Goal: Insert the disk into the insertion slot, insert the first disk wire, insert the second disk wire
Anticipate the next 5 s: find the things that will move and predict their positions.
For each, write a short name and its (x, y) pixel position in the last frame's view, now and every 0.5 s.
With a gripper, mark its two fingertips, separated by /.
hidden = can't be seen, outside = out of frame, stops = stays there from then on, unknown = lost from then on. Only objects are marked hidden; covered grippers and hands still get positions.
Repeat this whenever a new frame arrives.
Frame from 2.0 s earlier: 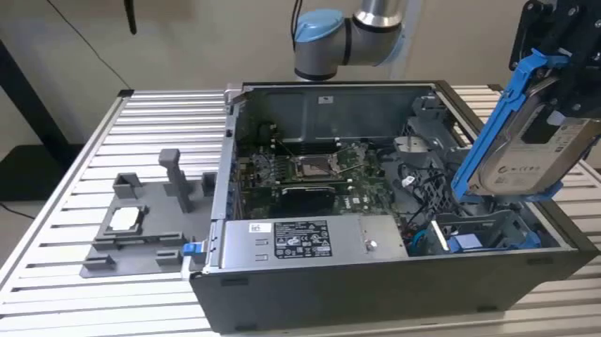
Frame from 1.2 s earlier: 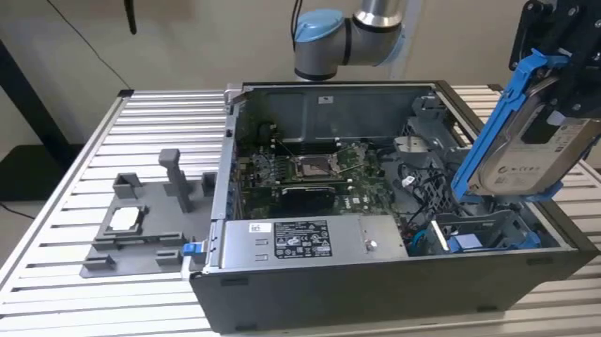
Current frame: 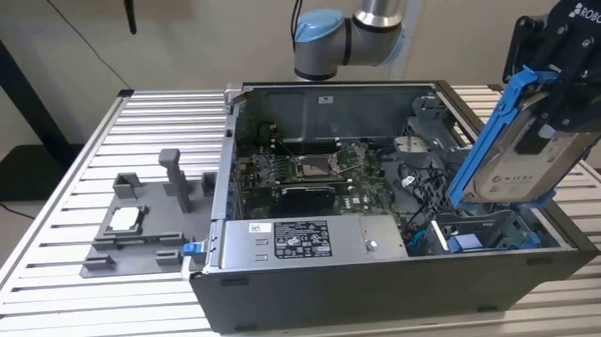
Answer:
hard disk in blue caddy: (536, 142) (534, 147) (532, 152) (529, 158) (526, 163) (524, 168) (521, 172) (518, 177) (515, 180) (514, 183) (511, 187)
gripper: (511, 136)/(525, 151) (509, 141)/(522, 156) (508, 146)/(521, 161) (506, 151)/(518, 166) (503, 156)/(515, 171) (500, 161)/(512, 175) (498, 165)/(510, 180) (495, 169)/(506, 184) (491, 170)/(502, 185) (491, 171)/(501, 186) (489, 174)/(500, 189)

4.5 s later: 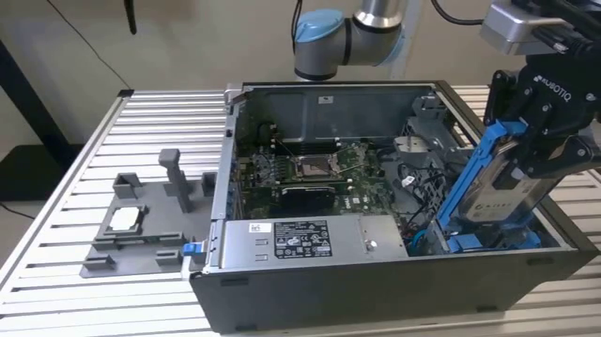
hard disk in blue caddy: (514, 183) (511, 187) (508, 192) (505, 197) (501, 201) (499, 205) (499, 207) (473, 239) (465, 248) stops
gripper: (491, 171)/(501, 186) (489, 174)/(500, 189) (486, 179)/(496, 194) (483, 185)/(493, 200) (479, 190)/(489, 205) (477, 194)/(487, 209) (477, 194)/(487, 209) (475, 190)/(489, 212) (475, 188)/(490, 213) (481, 181)/(496, 205) (481, 180)/(496, 204)

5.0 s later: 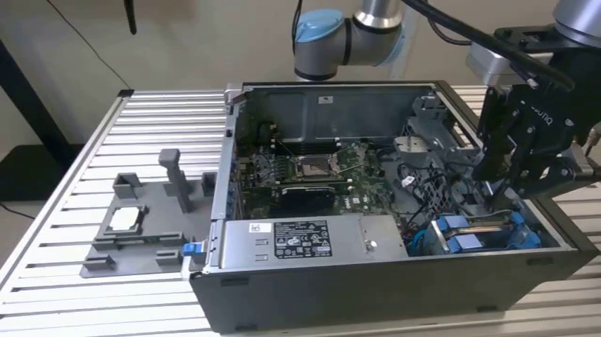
gripper: (481, 180)/(496, 204) (491, 178)/(506, 202) (497, 174)/(513, 198) (492, 165)/(507, 188) (495, 164)/(511, 186) (491, 166)/(508, 187) (488, 166)/(505, 186) (489, 166)/(505, 187) (492, 170)/(504, 184) (494, 172)/(504, 184) (495, 175)/(504, 185)

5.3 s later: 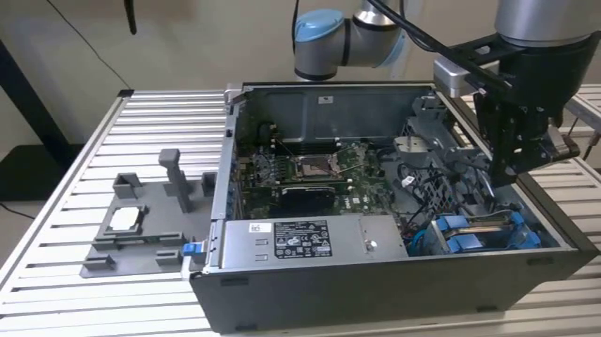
gripper: (498, 177)/(503, 183) (498, 178)/(503, 183) (500, 179)/(504, 184) (502, 181)/(507, 186) (501, 184)/(506, 189) (498, 186)/(503, 192) (499, 191)/(503, 196) (498, 194)/(503, 199) (498, 194)/(503, 200) (497, 197)/(502, 202) (501, 200)/(506, 205)

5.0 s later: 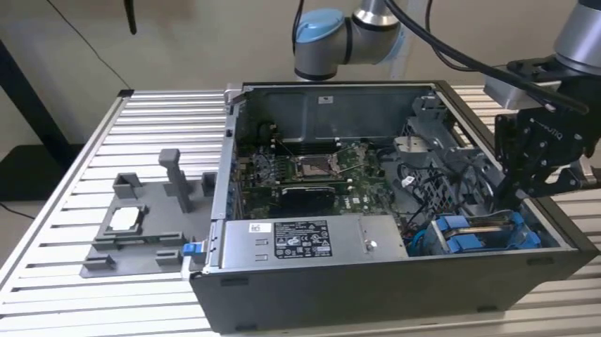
gripper: (501, 200)/(506, 205) (502, 203)/(507, 208) (499, 205)/(504, 210) (498, 208)/(502, 213) (494, 207)/(498, 213) stops

